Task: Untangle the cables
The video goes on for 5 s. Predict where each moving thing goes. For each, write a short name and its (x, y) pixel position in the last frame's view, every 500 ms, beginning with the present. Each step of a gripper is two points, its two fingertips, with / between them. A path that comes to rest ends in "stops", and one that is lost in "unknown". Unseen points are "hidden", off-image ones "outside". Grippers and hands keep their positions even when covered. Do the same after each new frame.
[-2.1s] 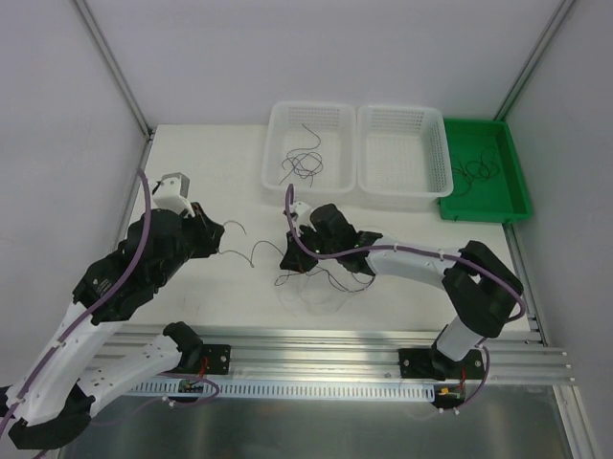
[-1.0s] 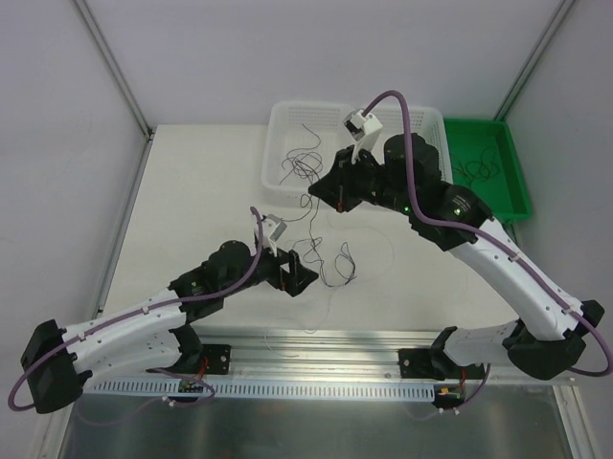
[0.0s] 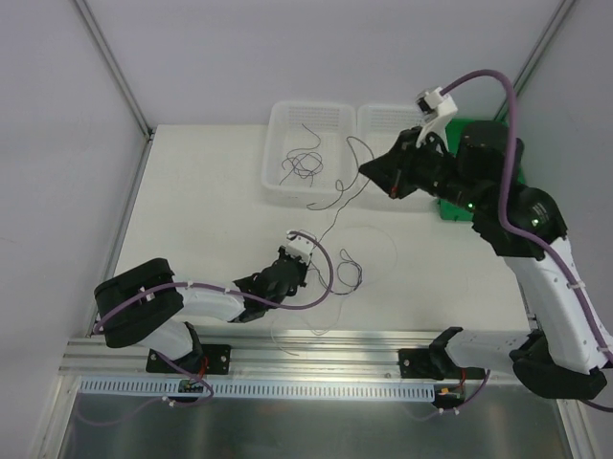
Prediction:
black cable: (345, 190) (417, 189) (402, 192) (381, 189) (423, 185) (463, 175) (469, 176) (475, 177) (478, 178) stops
purple cable: (342, 273) (346, 273) (354, 271) stops
robot's left gripper: (307, 254)/(309, 256) (291, 258)/(295, 260) (297, 255)/(324, 266) (322, 257)/(349, 270) (278, 239)/(308, 239) (231, 229)/(263, 228) (222, 247)/(254, 247) stops
robot's right gripper: (363, 166)/(363, 166) (451, 145)/(451, 145) (428, 160)/(428, 160) (407, 166)/(407, 166) (464, 132)/(464, 132) (545, 97)/(545, 97) (559, 93)/(559, 93) (500, 139)/(501, 139) (479, 165)/(493, 175) (444, 152)/(470, 167) (356, 247)/(378, 246)

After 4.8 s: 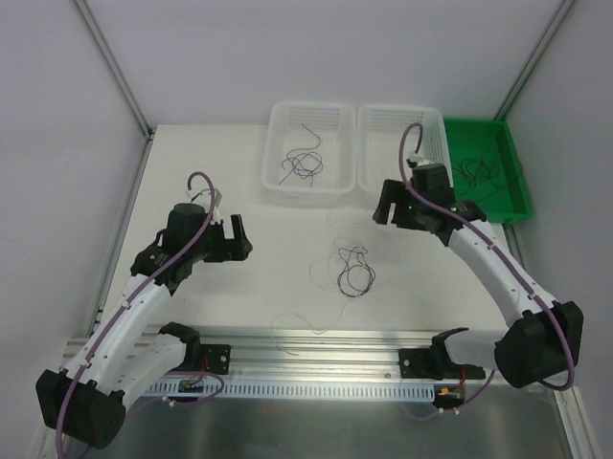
purple cable: (355, 271) (355, 271) (357, 271) (360, 260) (371, 248) (374, 250) (360, 250) (347, 249) (365, 251) (380, 268) (381, 285)
thin white cable: (316, 309) (316, 309) (316, 309) (319, 302) (327, 294) (327, 287) (313, 264) (299, 242) (245, 208) (169, 201) (151, 205)
thin white cable: (342, 258) (342, 258) (342, 258) (346, 249) (357, 234) (365, 237) (367, 242) (369, 248) (390, 249) (411, 258) (416, 268)
thin white cable: (366, 249) (366, 249) (366, 249) (362, 246) (360, 241) (357, 246) (345, 258) (333, 269) (350, 261) (365, 266) (371, 273)
robot's left gripper: (219, 246)/(251, 246) (221, 251)/(253, 251) (223, 253)/(255, 253) (234, 253)/(264, 253) (283, 273)/(310, 278) (316, 252)/(341, 255) (340, 245)/(341, 245) (265, 209)/(266, 209) (198, 196)/(199, 196) (127, 171)/(128, 171) (182, 180)/(183, 180)
robot's right gripper: (376, 215)/(403, 219) (344, 263)/(357, 261) (341, 263)/(351, 261) (345, 247)/(345, 247) (374, 219)/(374, 219) (376, 231)/(376, 231) (377, 234)/(377, 234) (401, 247)/(401, 247) (421, 247)/(421, 247) (435, 249)/(435, 249) (404, 256)/(410, 258)

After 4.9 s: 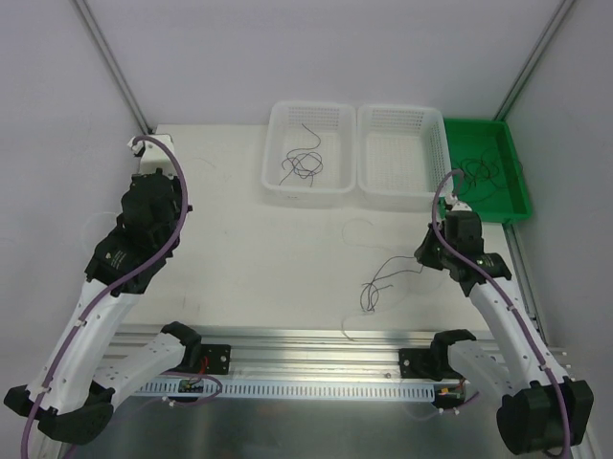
purple cable: (383, 283) (376, 291) (368, 298) (365, 302) stops
thin white cable: (139, 201) (185, 217) (232, 232) (256, 239) (266, 240) (275, 241) (326, 213) (379, 183) (421, 158) (402, 161) (400, 166)
thin white cable: (418, 268) (410, 268) (403, 268) stops
robot's left gripper: (169, 179)/(171, 179) (212, 177)/(213, 177) (245, 198)/(246, 198) (251, 205)/(252, 205) (255, 208)/(256, 208) (255, 211)/(261, 211) (224, 205)/(259, 210) (210, 214)/(247, 220) (211, 216)/(247, 222) (212, 217)/(248, 224) (215, 219)/(251, 226)
robot's right gripper: (416, 253)/(418, 253) (366, 264)/(389, 261) (340, 241)/(365, 229) (311, 273)/(327, 253) (265, 271)/(275, 249) (273, 258)/(273, 258) (337, 180)/(337, 180) (414, 96)/(414, 96) (415, 99)/(415, 99) (393, 142)/(404, 143) (399, 162)/(422, 165)

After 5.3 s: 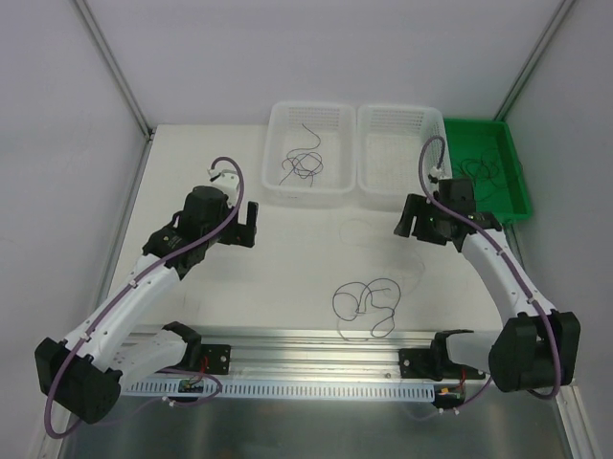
purple cable: (367, 304) (367, 304) (366, 303) (357, 303) stops
thin white cable: (403, 266) (403, 266) (403, 264) (387, 232) (381, 168) (396, 158) (402, 160) stops
thin white cable: (370, 271) (370, 271) (368, 270) (358, 268) (354, 268) (354, 268) (354, 268) (354, 267) (350, 265) stops
robot's left gripper: (221, 221)/(256, 229) (227, 224)/(260, 233) (229, 226)/(262, 235) (230, 227)/(263, 235) (233, 228)/(266, 237) (234, 229)/(266, 238) (234, 230)/(266, 239) (245, 226)/(276, 230) (292, 227)/(317, 230) (299, 223)/(300, 223) (297, 226)/(297, 226)
robot's right gripper: (396, 231)/(419, 236) (405, 258)/(428, 269) (405, 261)/(413, 265) (387, 257)/(387, 257) (390, 165)/(390, 165) (406, 148)/(406, 148) (418, 144)/(418, 144) (355, 199)/(355, 199) (320, 225)/(320, 225) (321, 232)/(321, 232) (344, 220)/(345, 220)

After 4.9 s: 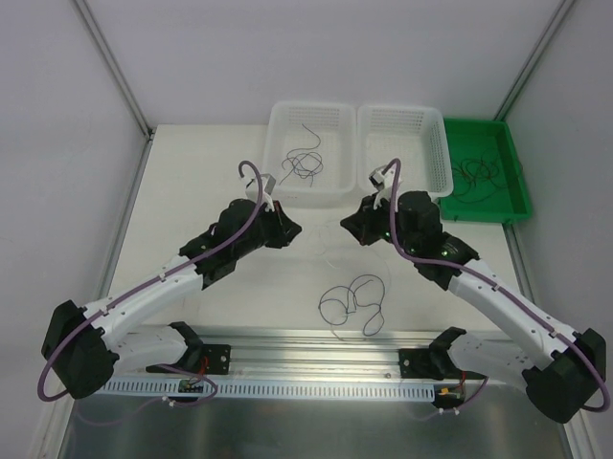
thin white cable: (347, 268) (342, 268) (338, 268) (337, 268) (335, 268) (335, 268) (335, 263) (333, 253) (331, 260) (331, 264) (331, 269)
robot's left gripper: (296, 226)/(297, 226) (293, 222)/(294, 222) (298, 230)/(299, 230) (298, 231)/(298, 231) (296, 229)/(296, 229) (294, 227)/(294, 227) (279, 225)/(280, 225) (246, 228)/(247, 227) (248, 222)/(248, 222) (269, 231)/(270, 231) (274, 236)/(274, 236)
robot's right gripper: (344, 220)/(344, 220) (327, 246)/(338, 235) (315, 240)/(323, 229) (310, 240)/(315, 233) (304, 241)/(308, 236) (302, 240)/(305, 236) (313, 236)/(313, 236) (370, 218)/(370, 218) (360, 232)/(376, 227) (310, 239)/(318, 228) (291, 242)/(297, 232)

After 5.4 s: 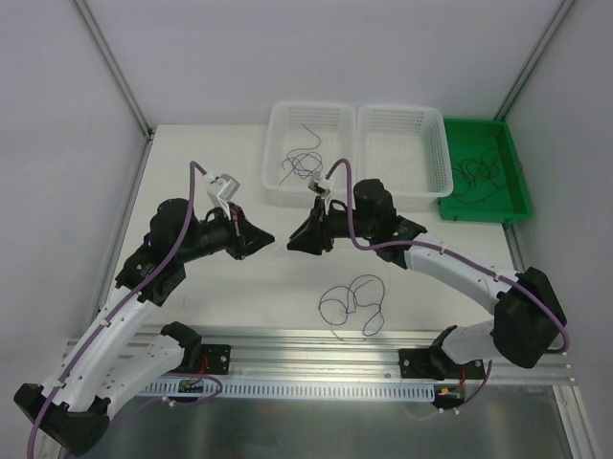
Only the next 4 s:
thin white cable: (331, 273) (331, 271) (331, 265) (331, 269) (326, 275) (327, 275) (333, 267) (339, 263) (341, 263)
robot's left gripper: (274, 236)/(275, 236) (262, 234)/(263, 234) (233, 231)/(234, 231) (255, 232)/(256, 232) (265, 232)/(266, 233) (268, 231)/(268, 231) (259, 231)/(260, 231) (259, 237)/(268, 237) (257, 235)/(276, 237)
robot's right gripper: (287, 245)/(289, 239) (298, 241)/(298, 241) (347, 226)/(347, 226) (309, 246)/(314, 240) (291, 240)/(298, 235) (285, 230)/(288, 229) (298, 229)/(298, 229) (320, 226)/(320, 226) (321, 226)/(321, 226)

